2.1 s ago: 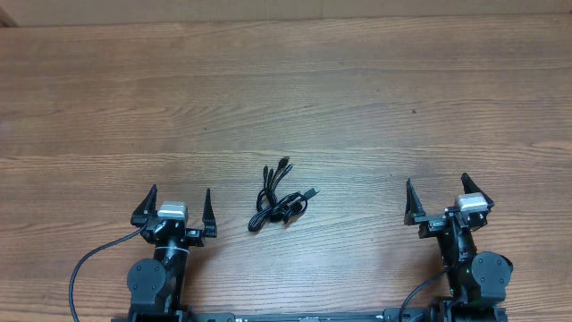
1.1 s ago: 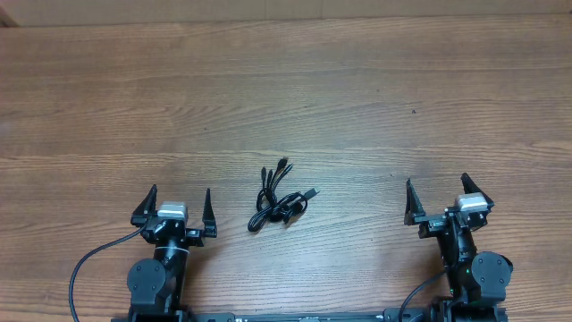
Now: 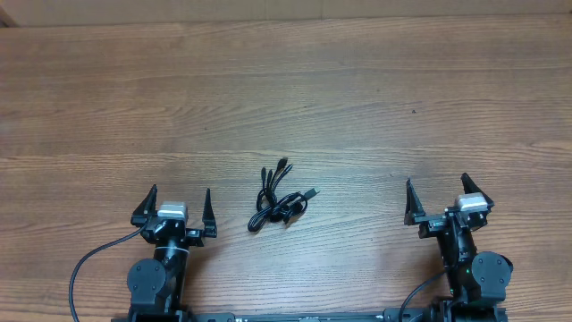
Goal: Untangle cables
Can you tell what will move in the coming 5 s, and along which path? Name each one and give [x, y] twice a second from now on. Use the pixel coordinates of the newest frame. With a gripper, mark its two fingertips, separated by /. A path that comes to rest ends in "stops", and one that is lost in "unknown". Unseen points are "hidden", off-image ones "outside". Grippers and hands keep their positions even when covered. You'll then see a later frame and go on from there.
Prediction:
robot's left gripper: [158, 187]/[206, 190] [158, 187]/[206, 190] [158, 188]/[206, 190] [147, 192]/[199, 193] [153, 164]/[205, 166] [188, 168]/[234, 168] [222, 166]/[264, 170] [228, 179]/[264, 183] [237, 157]/[265, 181] [248, 169]/[256, 204] [262, 172]/[265, 203]

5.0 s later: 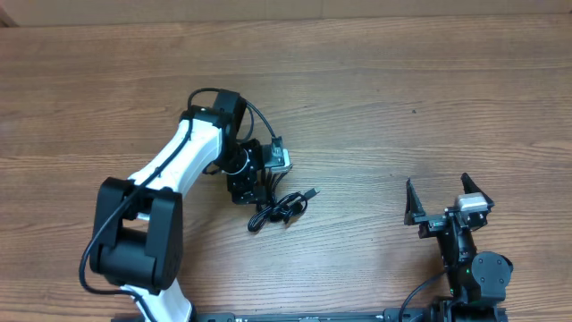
black cable bundle: [279, 200] [279, 200] [282, 200] [291, 186] [302, 154] [312, 150] [301, 152] [287, 155] stops
robot's left gripper: [262, 171]/[265, 203] [263, 179]/[266, 207] [267, 195]/[267, 196] [276, 182]/[276, 182] [286, 150]/[286, 150] [302, 146]/[303, 146] [285, 152]/[285, 152] [278, 151]/[279, 151] stops
robot's right gripper: [411, 182]/[460, 174] [411, 182]/[460, 174] [411, 182]/[460, 174] [411, 182]/[460, 174] [411, 182]/[460, 174] [411, 182]/[460, 174] [411, 182]/[460, 174] [411, 182]/[460, 174] [396, 187]/[435, 176] [398, 195]/[434, 187] [384, 171]/[410, 163]

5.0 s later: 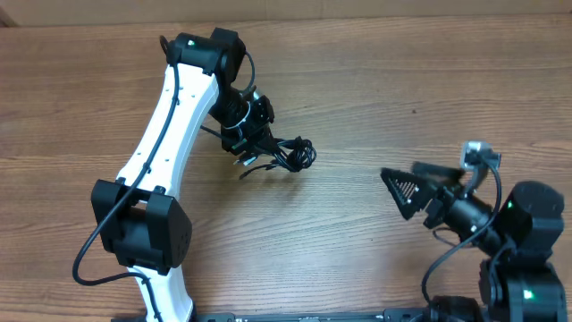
black cable bundle: [284, 155] [284, 154] [299, 155] [315, 156] [322, 154] [324, 152] [324, 151] [324, 156] [314, 148] [281, 135] [282, 130]
robot's left gripper: [278, 152]/[278, 152] [279, 151]/[279, 150] [295, 153]/[295, 153] [307, 154]/[307, 154] [320, 152]/[320, 152] [309, 142]/[309, 142] [312, 149]/[312, 149] [315, 149]/[315, 149] [311, 140]/[311, 140] [276, 120]/[276, 120] [278, 111]/[278, 111]
robot's right gripper: [384, 171]/[410, 163] [378, 167]/[378, 167] [344, 174]/[344, 174] [332, 169]/[332, 169] [325, 164]/[325, 164] [324, 171]/[324, 171] [324, 169]/[324, 169] [319, 165]/[319, 165] [319, 164]/[319, 164] [321, 158]/[321, 158] [323, 153]/[324, 154]

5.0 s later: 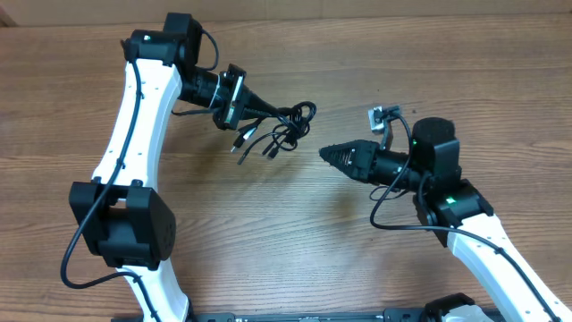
black cable bundle: [282, 130] [293, 133] [308, 134] [311, 133] [306, 139] [299, 147] [283, 146] [272, 138] [263, 126] [245, 105] [252, 103]
robot's left gripper: [278, 111]/[278, 111] [289, 114]/[289, 113] [304, 121]/[304, 121] [305, 122]/[305, 122] [308, 124]/[308, 124] [300, 119]/[300, 119] [281, 103]/[281, 103] [266, 93]/[266, 92] [252, 85]/[252, 84] [240, 76]/[240, 76] [249, 74]/[249, 74]
robot's right gripper: [323, 153]/[324, 154] [299, 159]/[312, 163] [297, 159]/[310, 163] [300, 157]/[305, 159] [301, 160]/[301, 160] [294, 180]/[294, 180] [278, 196]/[278, 196] [274, 206]/[274, 206] [277, 212]/[277, 212] [265, 215]/[291, 218] [268, 199]/[301, 200]

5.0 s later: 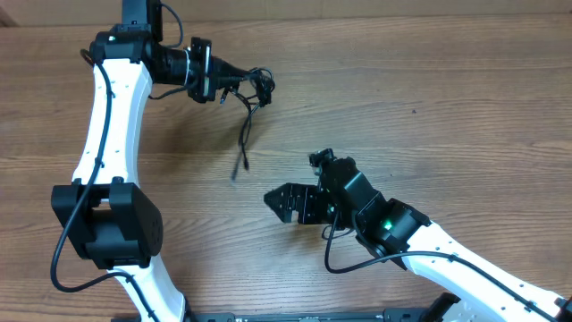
black cable bundle: [252, 103] [254, 112] [253, 111] [263, 105] [279, 116] [300, 122] [300, 114] [296, 123] [288, 132] [279, 140] [269, 148]
robot's left gripper: [249, 74]/[249, 74] [253, 100]/[253, 100] [251, 105]/[251, 105] [251, 109]/[251, 109] [267, 124]/[267, 124] [292, 125]/[292, 125] [296, 94]/[296, 94] [284, 104]/[284, 104] [283, 109]/[283, 109] [278, 128]/[278, 127] [257, 131]/[258, 130]
robot's right gripper: [268, 199]/[301, 200] [276, 174]/[311, 173] [277, 173]/[311, 172] [279, 166]/[315, 163] [307, 132]/[342, 135] [308, 133]/[341, 136] [305, 159]/[333, 161] [305, 165]/[330, 165] [299, 172]/[323, 169] [302, 175]/[326, 169] [308, 172]/[333, 163]

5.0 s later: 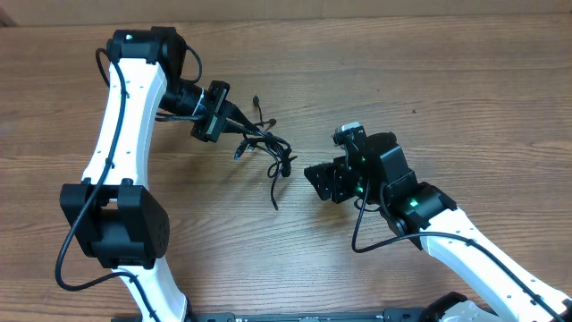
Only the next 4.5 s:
black cable bundle: [269, 148] [274, 148] [280, 149] [284, 150] [286, 151] [291, 152] [298, 152] [306, 152] [308, 154] [306, 157]
robot's left gripper: [257, 131]/[258, 130] [265, 130]/[265, 129] [269, 130]/[269, 129] [275, 125]/[275, 124] [278, 122]/[278, 122] [279, 121]/[279, 121] [279, 121]/[279, 121] [279, 121]/[279, 121] [278, 121]/[279, 121] [281, 138]/[281, 138]
robot's right gripper: [308, 172]/[333, 163] [307, 172]/[332, 161] [303, 178]/[322, 165] [312, 167]/[327, 151] [307, 162]/[315, 151] [305, 164]/[305, 164] [323, 187]/[323, 187] [352, 178]/[352, 178] [357, 159]/[357, 160] [351, 150]/[351, 150]

